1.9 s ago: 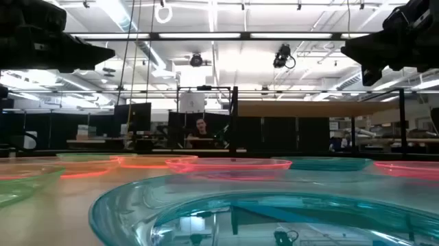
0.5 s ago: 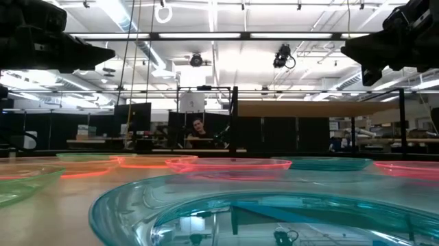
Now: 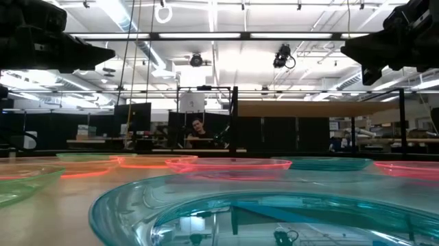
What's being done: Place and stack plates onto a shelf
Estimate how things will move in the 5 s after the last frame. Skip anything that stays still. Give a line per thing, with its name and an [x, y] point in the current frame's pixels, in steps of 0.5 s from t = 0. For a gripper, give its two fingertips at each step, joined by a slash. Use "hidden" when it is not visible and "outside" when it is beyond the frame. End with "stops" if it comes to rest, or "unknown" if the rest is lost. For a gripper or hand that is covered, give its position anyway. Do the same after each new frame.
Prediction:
robot's right gripper: [344, 45]/[340, 51] [344, 41]/[340, 47] [353, 7]/[348, 15] outside outside [333, 12]/[332, 18] [360, 53]/[363, 57] [373, 86]/[378, 89] [370, 119]/[375, 122] [365, 133]/[371, 137] [360, 145]/[365, 150]

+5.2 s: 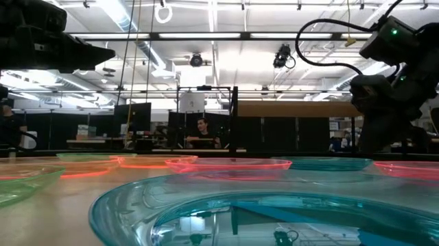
translucent teal plate: [321, 163] [321, 163] [321, 163] [321, 163] [321, 163] [320, 163] [319, 163] [323, 159] [320, 154] [312, 120] [303, 67]
robot's right gripper: [358, 149]/[364, 154] [357, 152]/[362, 158] [356, 152]/[361, 158] [355, 152]/[361, 157] [356, 158]/[361, 163] [348, 163]/[354, 168] [349, 166]/[351, 167] [348, 166]/[348, 166] [342, 154]/[342, 155] [334, 132]/[334, 132] [314, 83]/[314, 83]

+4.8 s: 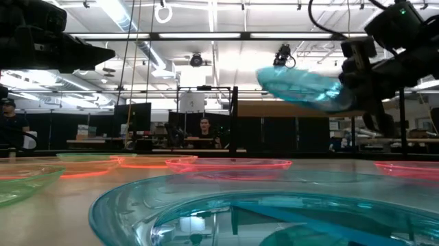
translucent teal plate: [307, 90] [297, 34] [306, 5] [316, 22] [323, 53] [330, 82] [334, 88] [339, 92] [343, 96] stops
robot's right gripper: [325, 110]/[325, 110] [313, 53]/[313, 53] [322, 15]/[322, 15] [338, 27]/[338, 27] [346, 51]/[346, 51] [350, 75]/[350, 75] [354, 79]/[354, 79] [360, 89]/[360, 89] [363, 92]/[364, 92] stops

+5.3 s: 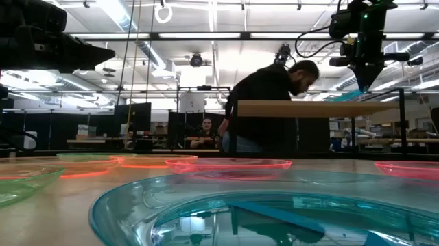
robot's left gripper: [115, 54]/[114, 54] [115, 54]/[114, 54] [115, 46]/[114, 45] [109, 11]/[108, 10] [131, 17]/[130, 11] [163, 54]/[167, 47] [173, 91]/[178, 86] [157, 127]/[163, 124] [152, 147]/[158, 144] [150, 153]/[156, 151] [149, 160]/[155, 158]
robot's right gripper: [361, 92]/[365, 92] [361, 92]/[365, 92] [363, 93]/[367, 93] [362, 79]/[366, 79] [341, 60]/[344, 62] [312, 55]/[314, 58] stops

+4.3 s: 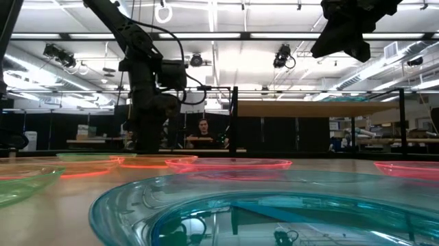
translucent orange plate: [154, 161] [154, 161] [155, 161] [158, 161] [165, 156] [175, 138] [190, 103] [211, 42] [223, 30] stops
robot's left gripper: [150, 153]/[156, 151] [151, 154]/[156, 152] [150, 161]/[156, 159] [153, 160]/[154, 160] [153, 160]/[153, 160] [157, 143]/[157, 142] [170, 102]/[170, 101] [194, 48]/[194, 47] [203, 37]/[203, 36] stops
robot's right gripper: [312, 53]/[314, 57] [313, 53]/[314, 57] [312, 53]/[314, 57] [312, 53]/[314, 57] [312, 53]/[314, 56] [313, 48]/[315, 52] [314, 43]/[315, 48] [313, 38]/[314, 43] [298, 18]/[299, 23] [279, 2]/[281, 10] [262, 13]/[265, 25]

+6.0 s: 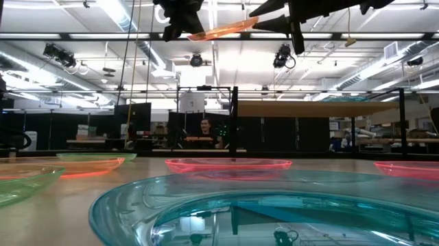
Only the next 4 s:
translucent orange plate: [224, 30] [225, 32] [226, 33] [226, 32] [225, 28] [226, 27] [229, 31] [239, 20] [262, 31]
robot's left gripper: [203, 36]/[203, 36] [203, 37]/[204, 35] [205, 36]/[206, 34] [205, 36]/[206, 34] [205, 36]/[208, 30] [205, 27]/[207, 20] [188, 11]/[189, 5] [174, 3]/outside [161, 54]/[161, 47]
robot's right gripper: [251, 17]/[253, 27] [251, 19]/[253, 25] [252, 20]/[253, 26] [252, 22]/[253, 26] [253, 24]/[253, 26] [254, 30]/[255, 32] [256, 39]/[256, 39] [263, 31]/[263, 31] [286, 32]/[286, 32]

